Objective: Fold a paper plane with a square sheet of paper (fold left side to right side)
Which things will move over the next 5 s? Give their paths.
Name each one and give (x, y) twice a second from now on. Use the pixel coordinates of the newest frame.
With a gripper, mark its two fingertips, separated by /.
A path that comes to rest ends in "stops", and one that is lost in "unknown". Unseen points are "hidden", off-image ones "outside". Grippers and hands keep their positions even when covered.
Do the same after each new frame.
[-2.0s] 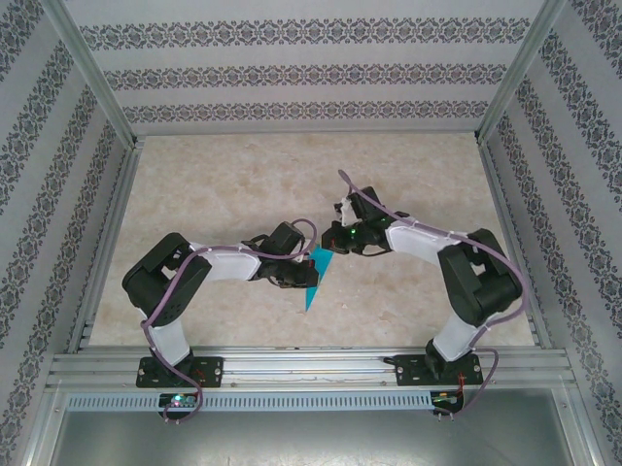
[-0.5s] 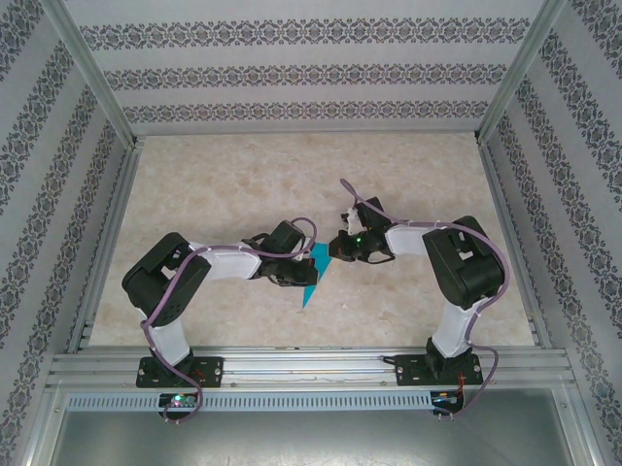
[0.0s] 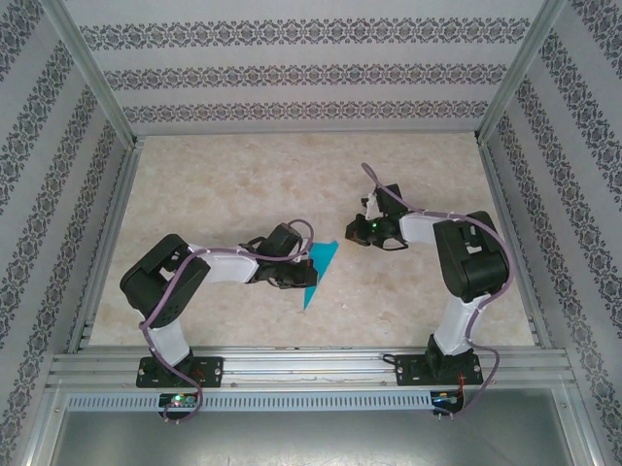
blue folded paper: (318, 266) (321, 263) (323, 259) (323, 259) (323, 259) (323, 259) (323, 259) (319, 256) (312, 247) (286, 238) (293, 250)
robot's left gripper: (316, 284)/(316, 284) (321, 280)/(321, 280) (324, 273)/(326, 272) (310, 233)/(321, 232) (227, 242)/(253, 241) (207, 255)/(236, 253) (206, 257)/(236, 255) (206, 257)/(236, 255) (200, 255)/(233, 253) (190, 251)/(225, 248) (193, 253)/(228, 250)
robot's right gripper: (346, 237)/(346, 237) (370, 237)/(372, 238) (374, 248)/(379, 251) (370, 249)/(385, 253) (335, 250)/(360, 249) (310, 258)/(331, 254) (312, 258)/(327, 255) (321, 252)/(322, 252) (319, 233)/(319, 233) (299, 230)/(299, 230) (305, 244)/(305, 244)

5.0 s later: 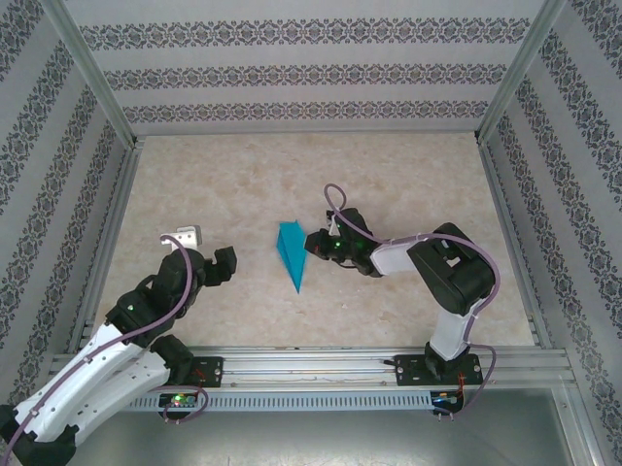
robot's right gripper: (305, 244)/(305, 244) (312, 242)/(312, 242) (313, 243)/(319, 245) (316, 247)/(329, 250) (306, 258)/(318, 261) (303, 260)/(315, 263) (299, 259)/(311, 261) (299, 260)/(310, 261) (302, 263)/(308, 263) (301, 265)/(308, 264) (300, 267)/(305, 267)

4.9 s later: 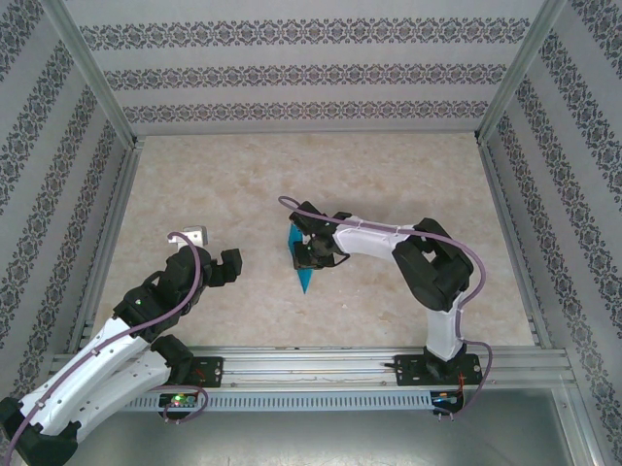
blue folded paper: (303, 251) (303, 251) (304, 232) (316, 205) (321, 200) (321, 203) stops
robot's left gripper: (196, 255)/(233, 253) (195, 257)/(232, 254) (193, 256)/(231, 253) (194, 256)/(231, 253) (204, 253)/(241, 255) stops
robot's right gripper: (299, 266)/(305, 266) (302, 267)/(306, 267) (306, 257)/(306, 257) (321, 208)/(321, 208) (322, 210)/(322, 210) (322, 214)/(322, 214) (322, 217)/(322, 217) (322, 218)/(322, 218) (319, 219)/(325, 219) stops

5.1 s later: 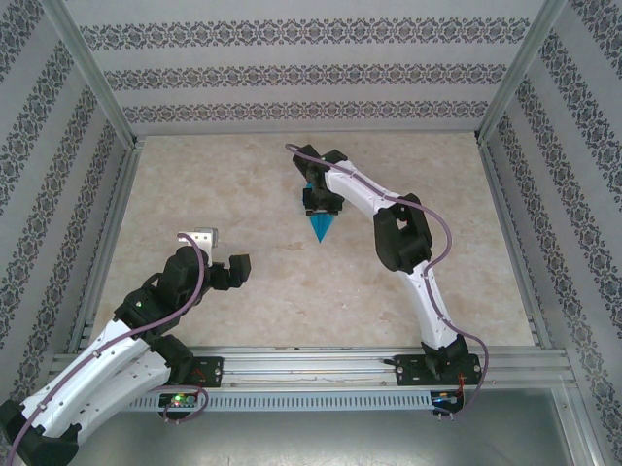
robot's left gripper: (208, 254)/(244, 257) (208, 254)/(244, 257) (208, 254)/(243, 256) (200, 251)/(237, 252) (192, 244)/(230, 243) (190, 239)/(229, 237) (192, 238)/(231, 236) (187, 237)/(226, 234) (156, 241)/(194, 232) (167, 237)/(203, 231) (181, 225)/(216, 224)
robot's right gripper: (316, 214)/(328, 214) (317, 215)/(330, 215) (309, 210)/(340, 207) (337, 217)/(374, 212) (400, 231)/(438, 235) (423, 237)/(460, 244) (416, 224)/(450, 229) (405, 219)/(437, 221) (405, 209)/(437, 211) stops

